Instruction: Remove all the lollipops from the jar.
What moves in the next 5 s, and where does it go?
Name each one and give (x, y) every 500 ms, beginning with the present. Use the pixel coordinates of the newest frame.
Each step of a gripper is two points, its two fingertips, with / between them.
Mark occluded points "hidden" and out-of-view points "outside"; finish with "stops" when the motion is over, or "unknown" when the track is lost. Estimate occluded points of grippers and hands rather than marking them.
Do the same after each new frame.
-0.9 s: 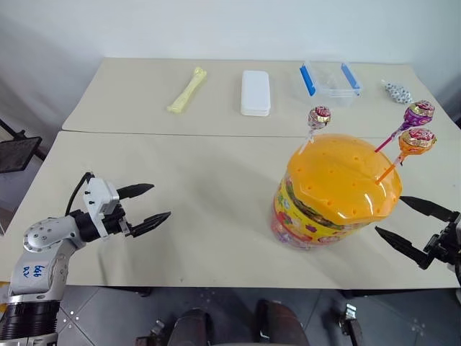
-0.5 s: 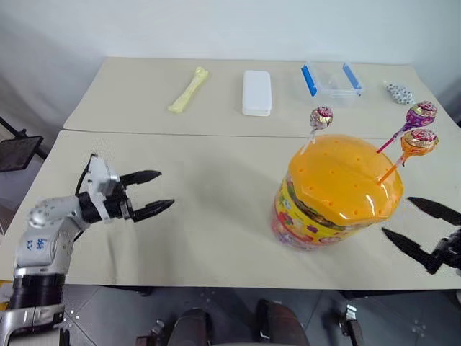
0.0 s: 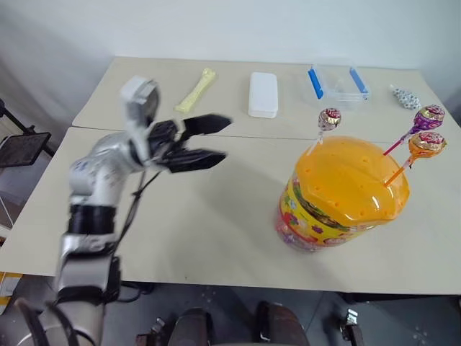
pink lollipop with white stick: (318, 125) (318, 125) (322, 128) (232, 79) (138, 140) (95, 197) hidden hidden hidden hidden hidden
orange lollipop: (411, 150) (411, 150) (411, 150) (411, 150) (411, 150) (411, 150) (411, 150) (411, 150) (412, 153) (423, 191) (434, 229)
left gripper: (233, 120)/(227, 154) (304, 118)/(298, 149) (330, 137)/(328, 147) (244, 88)/(246, 94) (148, 147)/(150, 150) (97, 195)/(106, 204) (141, 166)/(148, 191) (202, 158)/(202, 194) (212, 151)/(207, 189) (227, 159)/(220, 201) (243, 166)/(234, 212)
right gripper: outside outside outside (460, 198)/(448, 231) (427, 206)/(415, 254) (404, 214)/(392, 263) (410, 176)/(393, 215) (394, 149)/(377, 184) (381, 167)/(377, 172) (412, 200)/(407, 204) (442, 234)/(436, 237)

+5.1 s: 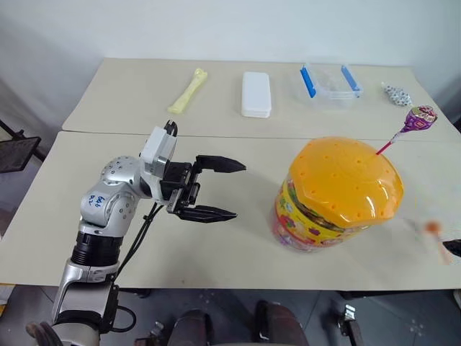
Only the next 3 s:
orange lollipop: (437, 236) (416, 250) (421, 252) stops
purple lollipop: (412, 121) (412, 121) (417, 124) (425, 113) hidden (432, 222) (413, 228)
left gripper: (246, 168)/(237, 215) (224, 107)/(220, 148) (218, 118)/(209, 147) (228, 119)/(217, 152) (238, 150)/(230, 189) (239, 170)/(235, 209) (235, 169)/(234, 206)
right gripper: (448, 241)/(442, 243) (442, 159)/(460, 205) (394, 125)/(380, 149) (393, 122)/(389, 130) outside (438, 220)/(425, 225) (439, 212)/(413, 223)

